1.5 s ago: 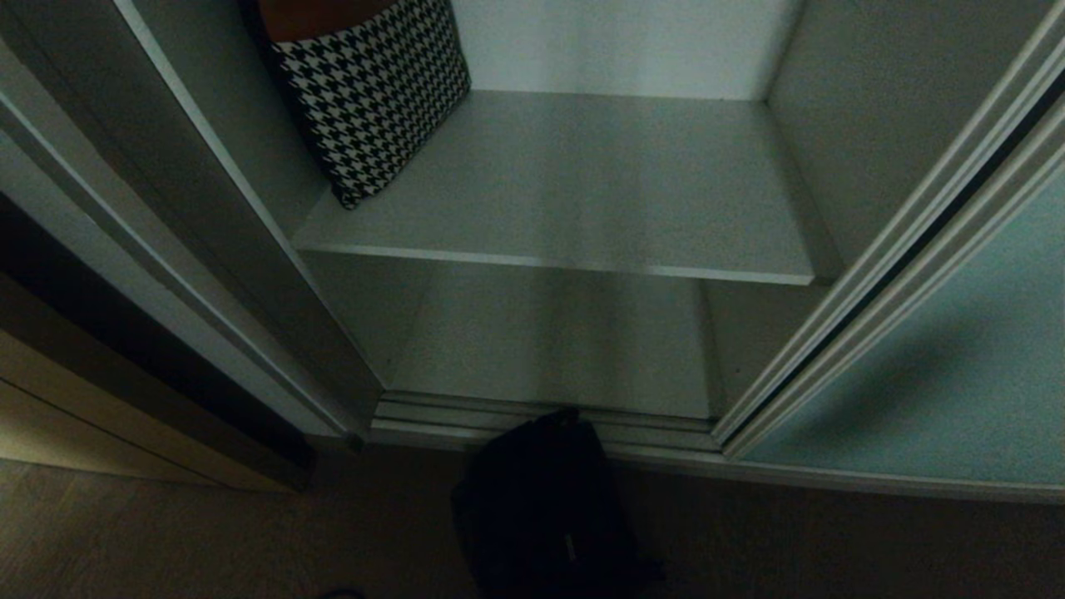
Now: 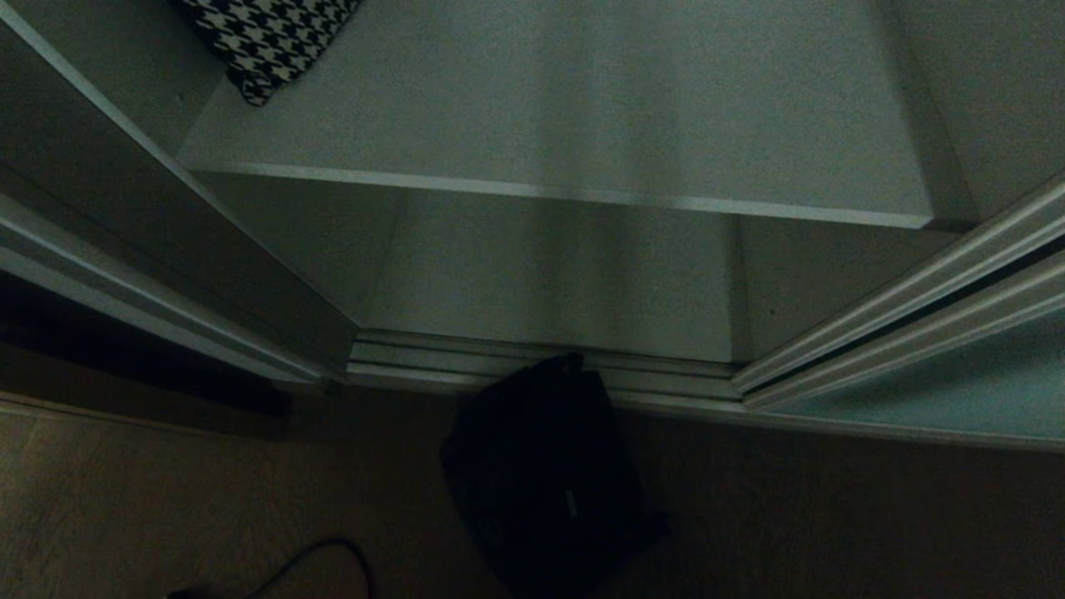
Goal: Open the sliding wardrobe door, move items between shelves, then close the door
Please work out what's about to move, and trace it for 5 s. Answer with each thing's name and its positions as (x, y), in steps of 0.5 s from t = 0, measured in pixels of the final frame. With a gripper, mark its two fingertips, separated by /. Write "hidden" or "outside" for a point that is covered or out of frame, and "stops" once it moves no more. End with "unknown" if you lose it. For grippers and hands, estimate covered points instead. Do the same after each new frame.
black camera bag: (546, 476) (546, 462) (546, 449) (546, 438) stops
robot's left gripper: outside outside outside outside outside (178, 539)/(180, 539) (360, 474)/(361, 474) (428, 425)/(429, 425) (455, 411)/(471, 414) (420, 403)/(463, 410) (399, 429)/(454, 440)

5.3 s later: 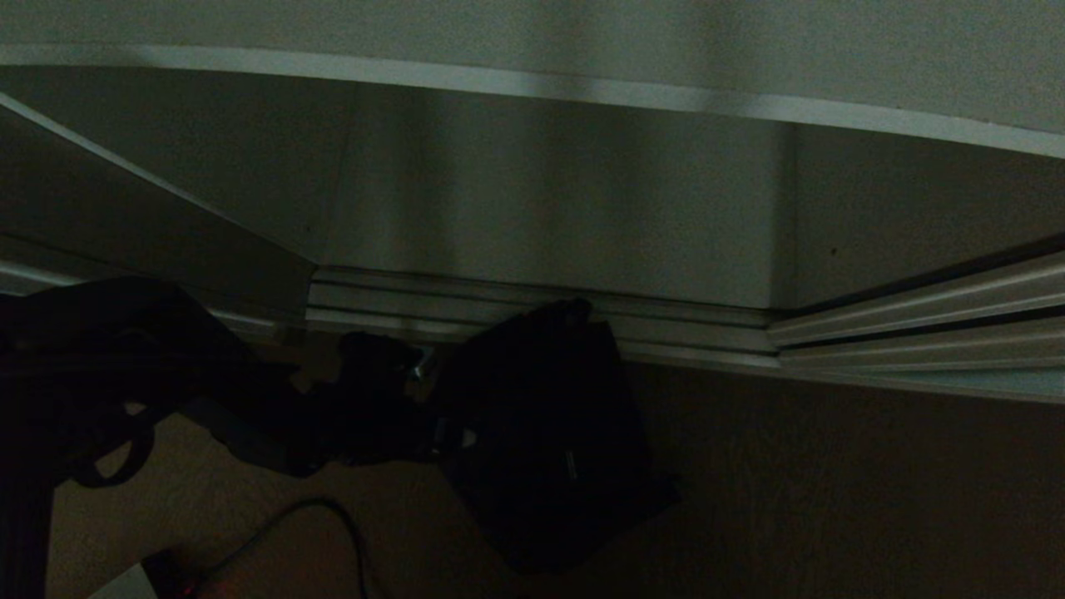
black camera bag: (546, 438) (546, 438) (546, 438) (551, 438) (559, 439) (555, 436) (546, 419) (533, 393) (542, 385) (540, 360) (528, 322)
robot's left gripper: (407, 420)/(463, 432) (412, 410)/(468, 425) (431, 387)/(486, 399) (448, 391)/(499, 403) (468, 389)/(483, 392) (470, 394)/(478, 395) (475, 376)/(484, 378) (473, 352)/(482, 351) (491, 323)/(498, 318) (489, 292)/(494, 285) (470, 219)/(474, 212)

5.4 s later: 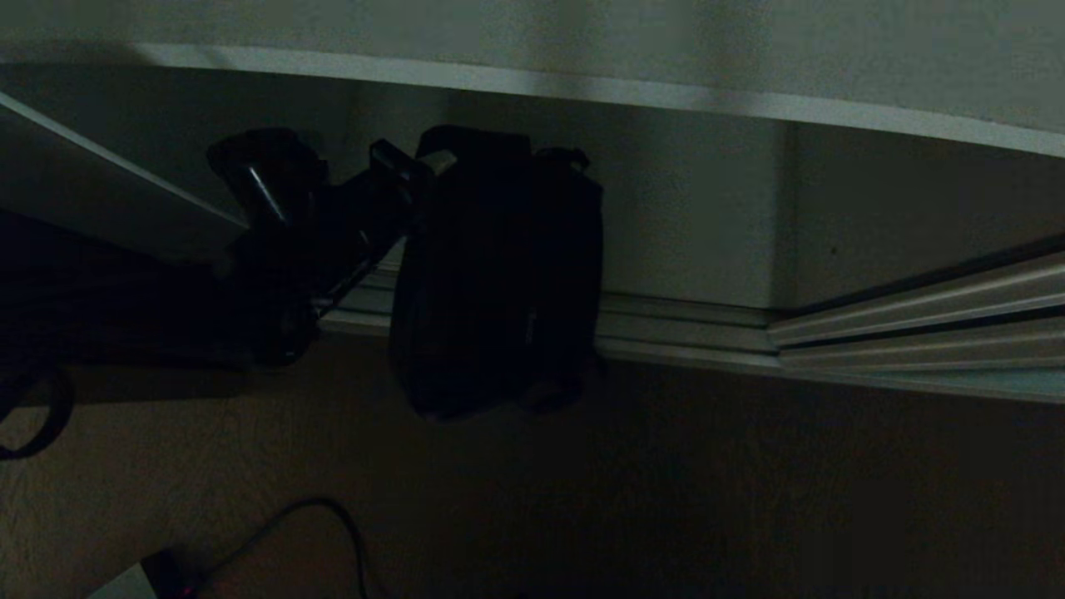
black camera bag: (498, 275) (482, 245) (466, 230) (450, 214) (462, 242) (472, 245) (478, 255) (475, 268) (472, 271) (468, 265) (462, 252)
robot's left gripper: (429, 153)/(430, 144) (407, 112)/(408, 104) (380, 113)/(380, 106) (358, 95)/(358, 89) (399, 144)/(400, 139) (419, 139)/(420, 134) (428, 139)/(429, 134) (426, 137)/(427, 132) (423, 137)/(425, 133) (410, 118)/(414, 115) (402, 103)/(405, 101)

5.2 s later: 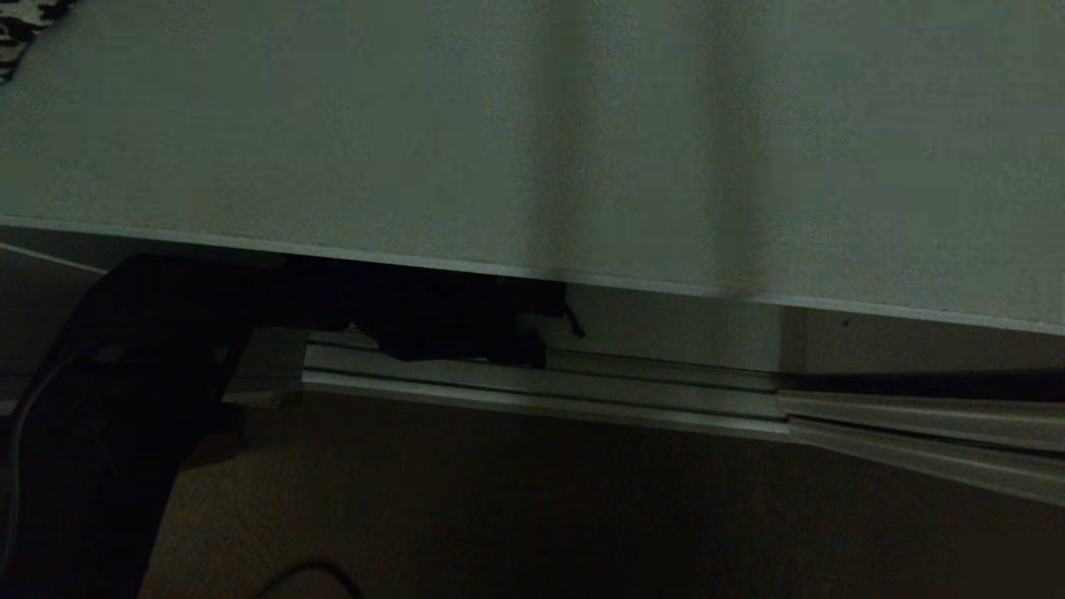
robot's left gripper: (405, 112)/(408, 109) (403, 127)/(420, 115) (399, 132)/(436, 128) (402, 125)/(452, 137) (402, 111)/(457, 133) (397, 139)/(449, 162) (382, 148)/(432, 161) (365, 145)/(416, 158) (355, 166)/(403, 171) (356, 180)/(401, 179) (366, 179)/(405, 168)

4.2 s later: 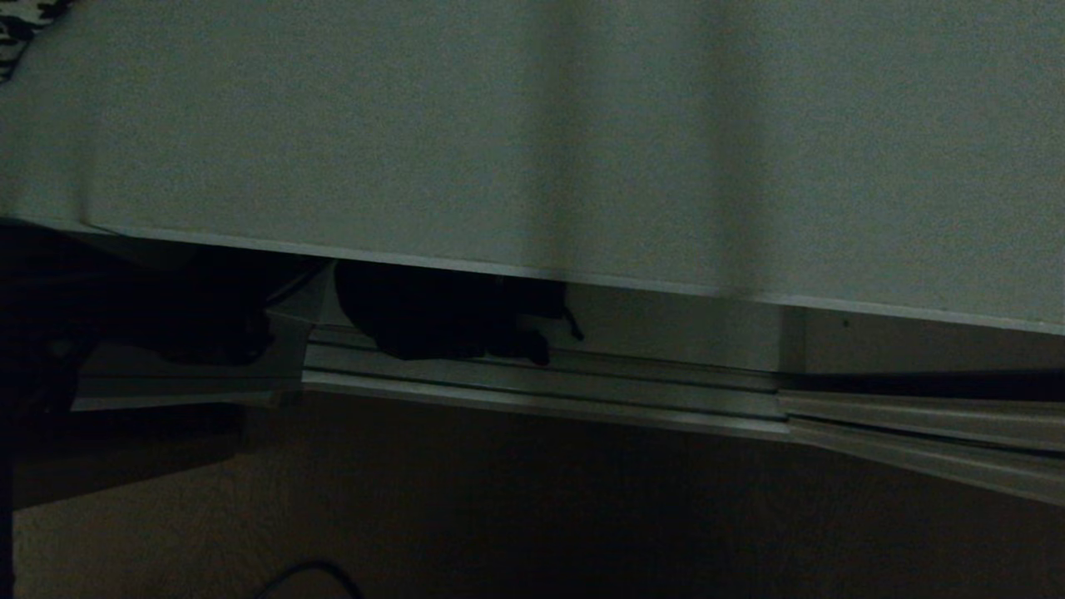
robot's left gripper: (355, 173)/(402, 176) (357, 181)/(400, 176) (383, 177)/(422, 167) (408, 181)/(451, 174) (406, 169)/(458, 163) (398, 164)/(453, 161) (413, 201)/(464, 199) (419, 209)/(468, 198) (405, 164)/(456, 151) (408, 149)/(461, 139) (406, 144)/(462, 138)

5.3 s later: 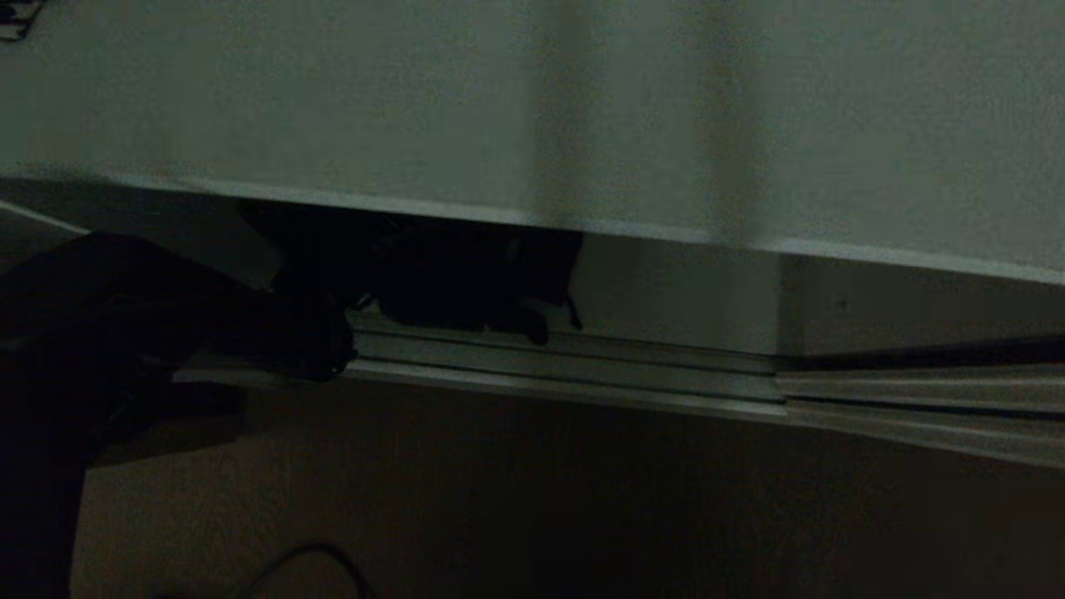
black camera bag: (474, 223) (474, 180) (474, 180) (474, 180) (474, 180) (474, 180) (474, 180) (474, 180) (474, 180) (474, 181) (478, 193)
robot's left gripper: (408, 150)/(463, 145) (406, 148)/(462, 143) (417, 171)/(457, 169) (441, 178)/(442, 178) (417, 232)/(418, 232) (277, 210)/(278, 210) outside outside outside outside outside

